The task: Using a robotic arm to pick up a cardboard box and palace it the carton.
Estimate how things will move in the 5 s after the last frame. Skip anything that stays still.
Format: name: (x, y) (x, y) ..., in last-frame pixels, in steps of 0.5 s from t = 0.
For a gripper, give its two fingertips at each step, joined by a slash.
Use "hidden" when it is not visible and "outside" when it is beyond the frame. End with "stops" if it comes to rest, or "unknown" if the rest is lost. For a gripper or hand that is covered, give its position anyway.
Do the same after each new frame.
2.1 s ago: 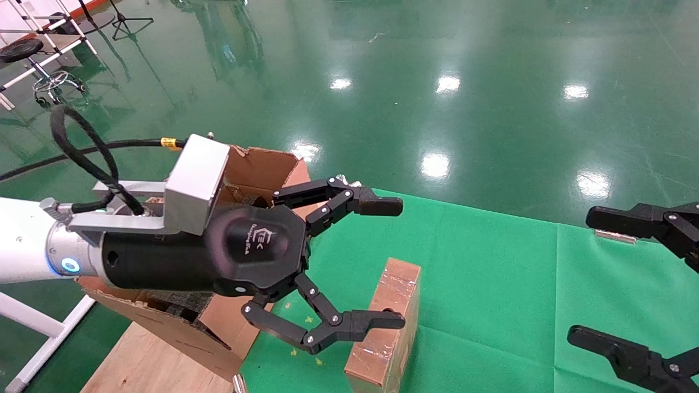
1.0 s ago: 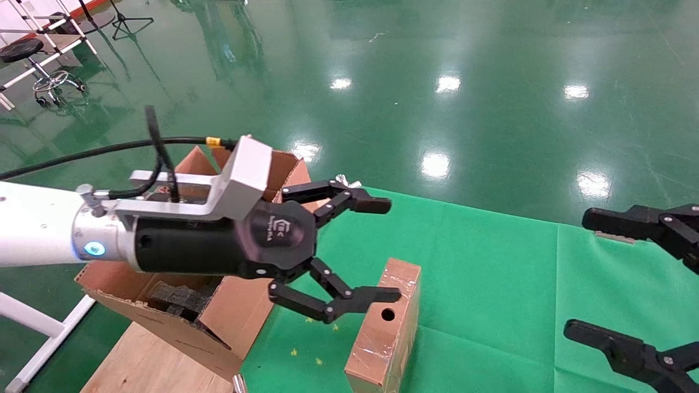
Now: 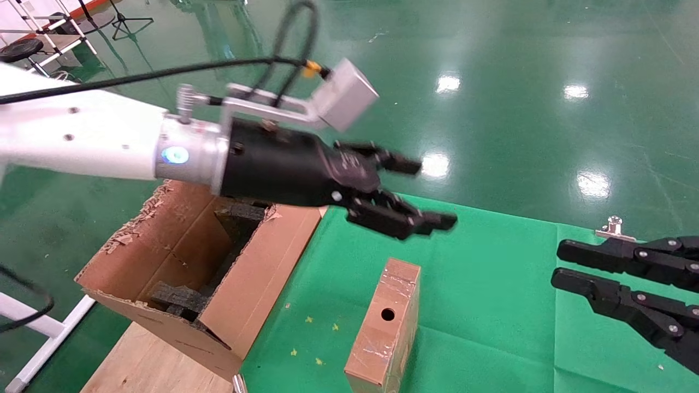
small taped cardboard box: (386, 330) (386, 330) (386, 330) (386, 330) (386, 330) (386, 330) (385, 331) (379, 314) (284, 244) (179, 180) (175, 225)
robot's left gripper: (449, 232)/(426, 181) (445, 273)/(415, 229) (422, 323)/(391, 276) (418, 356)/(380, 309) (422, 354)/(381, 310) (422, 354)/(382, 311) (418, 350)/(387, 317) (398, 295)/(384, 279) (293, 132)/(285, 123) (196, 159)/(189, 152) (182, 204)/(175, 199)
robot's right gripper: (665, 316)/(670, 279) (664, 301)/(665, 291) (664, 299)/(664, 293) (664, 299)/(664, 293) (664, 299)/(664, 293) (664, 300)/(665, 292) (665, 316)/(670, 279) (679, 347)/(689, 261) (695, 369)/outside stops

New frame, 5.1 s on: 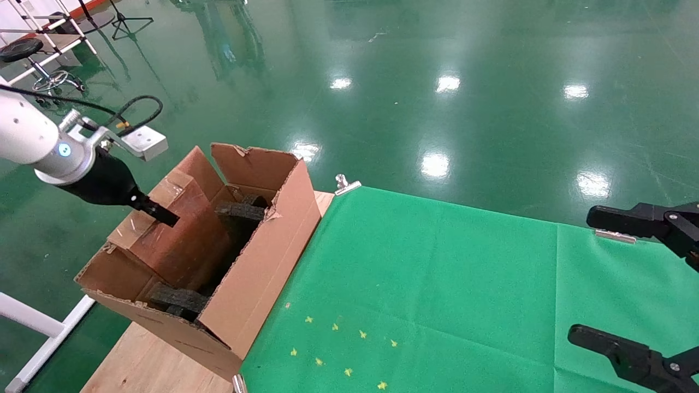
small taped cardboard box: (174, 234) (177, 242) (175, 247) (177, 252) (181, 257) (188, 261) (200, 266) (211, 270) stops
robot's left gripper: (179, 208)/(172, 203) (179, 223)/(172, 219) (172, 231)/(165, 227) (174, 240)/(168, 236) (180, 253)/(174, 250) (183, 250)/(175, 247) (185, 252)/(171, 246) (195, 225)/(170, 211) (221, 203)/(194, 184) (266, 217)/(244, 197) (335, 237)/(318, 210)

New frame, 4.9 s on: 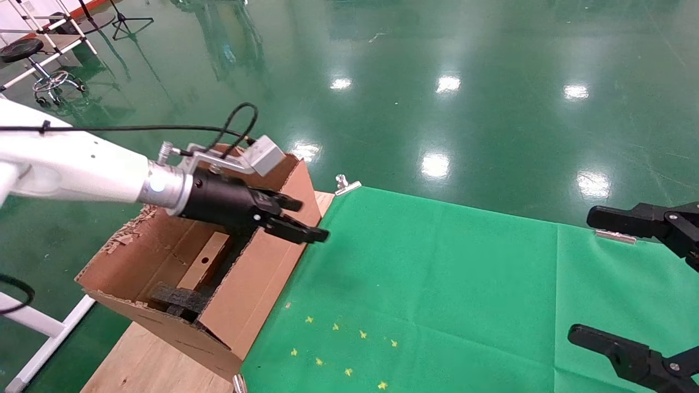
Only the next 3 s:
robot's left gripper: (323, 234)/(305, 208) (374, 248)/(360, 211) (400, 271)/(392, 208) (397, 316)/(398, 217) stops

